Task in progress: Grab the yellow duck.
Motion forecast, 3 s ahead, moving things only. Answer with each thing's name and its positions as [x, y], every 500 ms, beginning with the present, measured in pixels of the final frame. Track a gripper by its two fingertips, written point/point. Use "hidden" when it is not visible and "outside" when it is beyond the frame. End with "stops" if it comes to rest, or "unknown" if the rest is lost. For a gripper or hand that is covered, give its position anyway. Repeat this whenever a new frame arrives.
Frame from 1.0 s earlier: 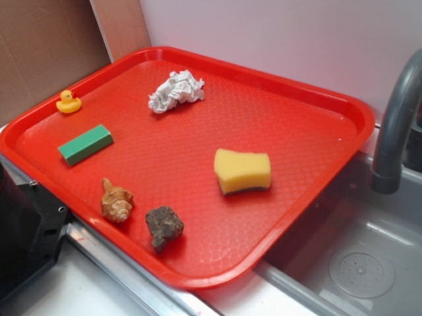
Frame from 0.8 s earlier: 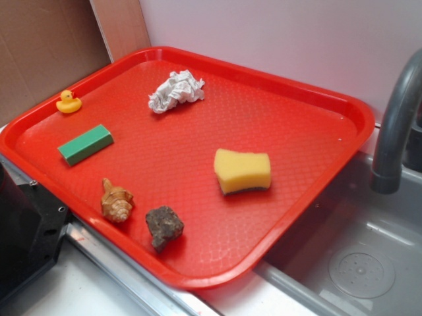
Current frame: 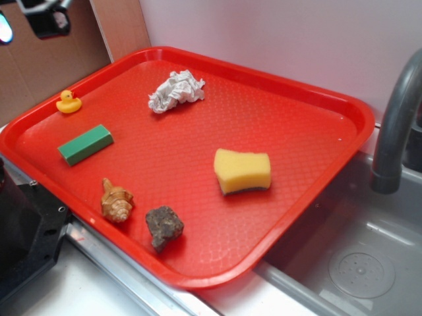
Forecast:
yellow rubber duck: [69, 103] [69, 103] [69, 103] [69, 103] [71, 102] [73, 89] [73, 70]
robot's right gripper: [12, 41]/[60, 34] [17, 48]/[66, 40] [35, 83]/[83, 72] [43, 99]/[85, 83] [46, 109]/[86, 94] [62, 111]/[91, 101] [64, 82]/[97, 77]

